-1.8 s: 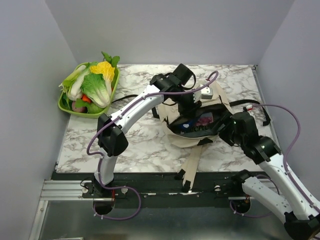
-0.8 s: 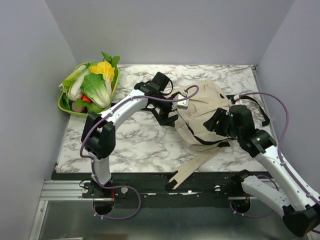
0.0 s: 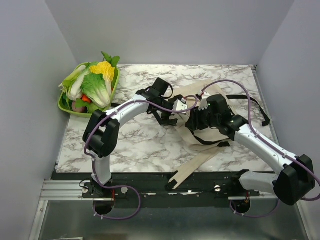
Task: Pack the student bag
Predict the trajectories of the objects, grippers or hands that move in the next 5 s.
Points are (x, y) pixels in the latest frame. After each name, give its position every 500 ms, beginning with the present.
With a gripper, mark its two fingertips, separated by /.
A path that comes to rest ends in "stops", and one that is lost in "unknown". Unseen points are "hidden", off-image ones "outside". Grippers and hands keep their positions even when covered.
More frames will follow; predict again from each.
robot's left gripper: (181, 110)/(177, 125) (181, 109)/(178, 125) (180, 107)/(180, 122) (180, 107)/(180, 122) (181, 108)/(180, 123) (190, 112)/(188, 128) (194, 121)/(189, 137) (190, 128)/(186, 138) (190, 128)/(188, 135) (190, 128)/(188, 135) (190, 130)/(190, 130)
robot's right gripper: (186, 125)/(192, 123) (187, 128)/(193, 126) (188, 129)/(190, 128) (191, 129)/(193, 129) (194, 134)/(195, 134) (202, 122)/(207, 123) (205, 120)/(221, 123) (200, 129)/(209, 131) (195, 131)/(202, 132) (197, 132)/(197, 132) (202, 135)/(202, 135)

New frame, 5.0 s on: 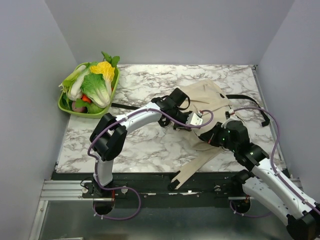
beige backpack: (205, 116) (204, 115) (202, 115) (201, 115) (201, 115) (200, 115) (200, 116) stops
robot's left gripper: (190, 130)/(190, 130) (188, 127)/(188, 127) (178, 119)/(177, 124) (190, 131)/(188, 137) (194, 128)/(193, 133) (194, 138)/(194, 138) (197, 139)/(196, 141) (199, 141)/(199, 141) (200, 143)/(200, 143) (186, 134)/(186, 134) (175, 130)/(175, 130)
robot's right gripper: (201, 135)/(201, 135) (210, 135)/(210, 135) (204, 130)/(204, 130) (202, 128)/(202, 128) (202, 129)/(202, 129) (201, 131)/(201, 131) (201, 131)/(201, 131) (202, 131)/(202, 131) (204, 133)/(204, 133) (204, 138)/(204, 138) (202, 134)/(202, 134)

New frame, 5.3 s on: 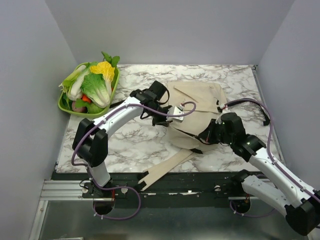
beige backpack: (196, 114) (193, 115) (190, 113) stops
robot's left gripper: (168, 127)/(168, 127) (157, 127)/(157, 127) (158, 114)/(158, 114) (179, 131)/(175, 140) (190, 133)/(188, 139) (191, 136)/(190, 139) (192, 140)/(192, 140) (181, 138)/(181, 138) (178, 137)/(178, 137) (182, 134)/(180, 140) (190, 139)/(189, 142)

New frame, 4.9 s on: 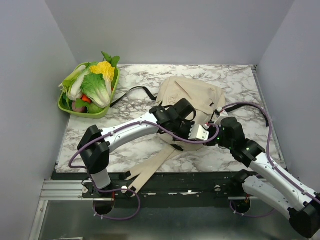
robot's left gripper: (188, 138)/(187, 142) (188, 146)/(188, 147) (190, 136)/(188, 143) (186, 141)/(186, 143) (187, 142)/(187, 142) (186, 144)/(186, 144) (182, 138)/(178, 150) (186, 128)/(183, 145) (187, 131)/(183, 147) (186, 128)/(184, 145) (185, 136)/(185, 138)

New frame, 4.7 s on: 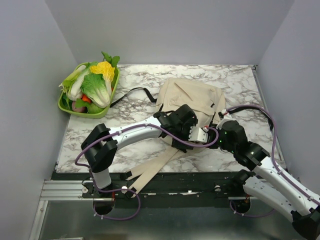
beige backpack: (189, 113) (189, 113) (187, 116) (185, 116) (180, 117) (177, 118) (179, 118) (180, 118) (180, 118) (179, 118) (179, 115)
robot's left gripper: (186, 128)/(183, 145) (185, 137)/(185, 137) (179, 140)/(179, 140) (171, 138)/(171, 138) (167, 140)/(167, 140) (173, 133)/(166, 151) (190, 135)/(189, 153) (197, 131)/(197, 149) (194, 141)/(194, 141) (193, 143)/(193, 143) (191, 140)/(191, 140)
robot's right gripper: (198, 138)/(198, 138) (199, 139)/(199, 139) (205, 133)/(205, 133) (208, 133)/(208, 133) (205, 121)/(205, 121) (209, 119)/(209, 119) (208, 124)/(208, 124) (208, 124)/(208, 124) (208, 125)/(208, 125) (207, 121)/(207, 121) (208, 116)/(208, 116)

